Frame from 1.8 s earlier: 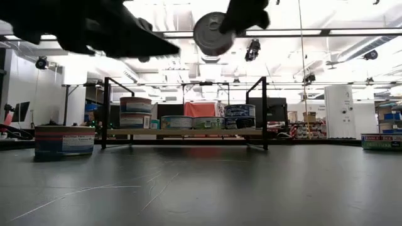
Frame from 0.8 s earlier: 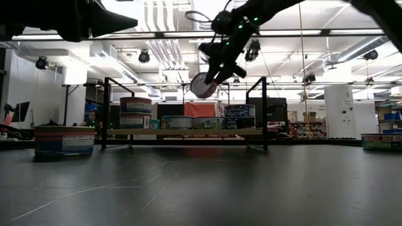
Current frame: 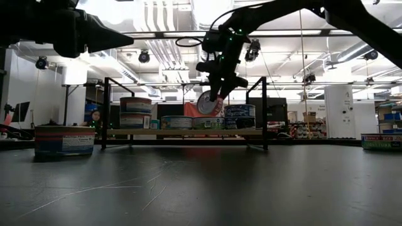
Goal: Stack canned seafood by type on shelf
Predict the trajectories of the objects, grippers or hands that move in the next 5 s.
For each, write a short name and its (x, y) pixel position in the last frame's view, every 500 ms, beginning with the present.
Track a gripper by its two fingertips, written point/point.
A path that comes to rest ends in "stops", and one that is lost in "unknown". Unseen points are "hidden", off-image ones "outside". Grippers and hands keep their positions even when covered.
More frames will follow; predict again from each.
red seafood can: (210, 104) (211, 107) (212, 112) (213, 115) (213, 116) (212, 115) (212, 115) (212, 116) (212, 112) (202, 75) (192, 34)
left gripper: (134, 40)/(131, 42) (134, 33)/(131, 35) (132, 41)/(130, 43) (132, 43)/(130, 45) (132, 43)/(130, 45) (132, 43)/(130, 45) (132, 43)/(130, 45) (132, 43)/(130, 45) (132, 43)/(130, 45) (132, 43)/(130, 45) (132, 17)/(132, 18)
right gripper: (212, 100)/(221, 100) (213, 104)/(223, 104) (212, 110)/(222, 108) (212, 112)/(222, 109) (210, 112)/(221, 109) (208, 110)/(219, 108) (206, 110)/(218, 108) (207, 109)/(218, 108) (207, 105)/(218, 102) (201, 64)/(212, 65) (201, 21)/(207, 28)

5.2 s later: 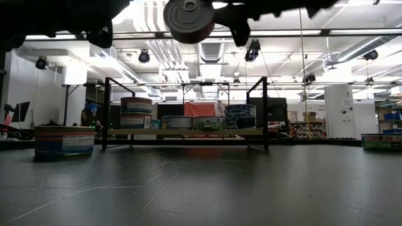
red seafood can: (189, 19) (194, 24) (199, 30) (203, 36) (201, 31) (201, 27) (203, 31) (182, 23) (163, 21) (166, 28) (165, 24)
left gripper: (133, 0)/(133, 1) (142, 3)/(144, 10) (152, 6)/(155, 20) (162, 9)/(166, 30) (173, 21)/(175, 36) (195, 21)/(190, 29) (200, 23)/(194, 29) (180, 13)/(171, 32) (160, 11)/(162, 33) (162, 19)/(165, 41) (161, 16)/(163, 38)
right gripper: (203, 6)/(205, 16) (208, 10)/(209, 19) (213, 14)/(213, 23) (217, 18)/(217, 27) (214, 15)/(214, 24) (213, 11)/(214, 20) (214, 14)/(215, 23) (225, 5)/(227, 8) (246, 0)/(249, 0) (197, 0)/(195, 34) (168, 8)/(168, 43)

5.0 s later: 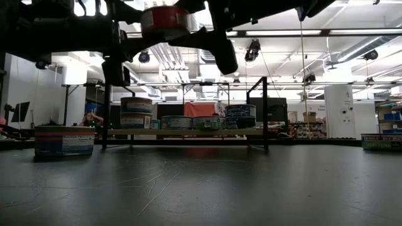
red seafood can: (165, 24) (168, 24) (186, 19) (198, 45) (205, 70) (206, 87) (210, 98) (210, 102) (210, 107) (211, 113) (210, 115)
left gripper: (161, 16)/(163, 38) (161, 6)/(163, 42) (158, 1)/(165, 29) (146, 11)/(150, 24) (138, 37)/(132, 44) (136, 52)/(131, 54) (136, 61)/(132, 62) stops
right gripper: (168, 8)/(168, 43) (170, 14)/(170, 37) (188, 10)/(184, 28) (200, 37)/(195, 48) (206, 63)/(202, 70) (206, 81)/(203, 87) (209, 95)/(207, 100) (209, 99)/(206, 104) (210, 103)/(207, 108) (211, 108)/(208, 112) (209, 110)/(207, 114)

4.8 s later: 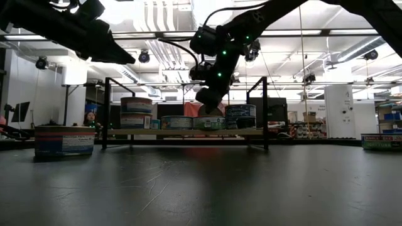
left gripper: (135, 61)/(131, 62) (135, 61)/(131, 63) (135, 62)/(131, 63) (135, 62)/(131, 63) (135, 63)/(131, 64) (135, 63)/(131, 64) (135, 62)/(131, 64) (136, 63)/(130, 66) (144, 60)/(138, 73) (170, 33)/(170, 58) (196, 82)/(189, 86)
right gripper: (210, 110)/(207, 114) (209, 111)/(206, 115) (207, 112)/(204, 115) (205, 111)/(202, 114) (202, 110)/(200, 113) (203, 110)/(200, 112) (207, 110)/(205, 111) (223, 97)/(221, 98) (235, 61)/(232, 61) (237, 47)/(233, 45) (247, 80)/(244, 78)

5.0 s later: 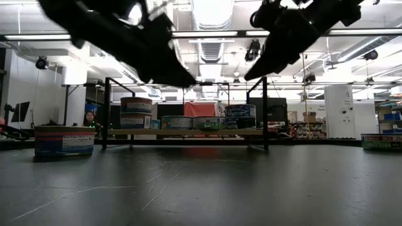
left gripper: (196, 82)/(189, 86) (204, 103)/(200, 104) (210, 115)/(206, 116) (211, 118)/(207, 119) (212, 116)/(209, 117) (210, 99)/(206, 101) (203, 74)/(200, 77) (201, 64)/(198, 66) (199, 59)/(197, 61) (197, 53)/(194, 55) (185, 46)/(182, 48)
right gripper: (247, 80)/(244, 78) (249, 83)/(246, 80) (250, 83)/(247, 81) (250, 83)/(246, 81) (249, 83)/(246, 80) (251, 86)/(248, 83) (255, 90)/(251, 87) (253, 89)/(249, 86) (264, 79)/(260, 77) (287, 68)/(282, 65) (332, 55)/(327, 53)

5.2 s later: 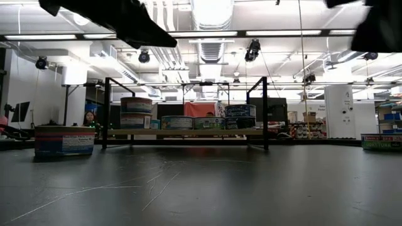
blue seafood can: hidden hidden hidden (398, 152) (381, 151) (357, 151) (342, 151) stops
left gripper: (177, 43)/(174, 45) (168, 11)/(165, 15) (153, 0)/(150, 0) outside outside outside outside (237, 5)/(234, 11) (267, 51)/(263, 58) (294, 82)/(289, 89) (298, 89)/(294, 97)
right gripper: (357, 50)/(351, 48) (389, 18)/(383, 16) outside (401, 130)/(399, 127) (387, 97)/(380, 93) (346, 115)/(338, 112) (333, 116)/(326, 113) (364, 91)/(357, 90) (386, 92)/(379, 89) (377, 104)/(369, 101) (375, 111)/(367, 107)

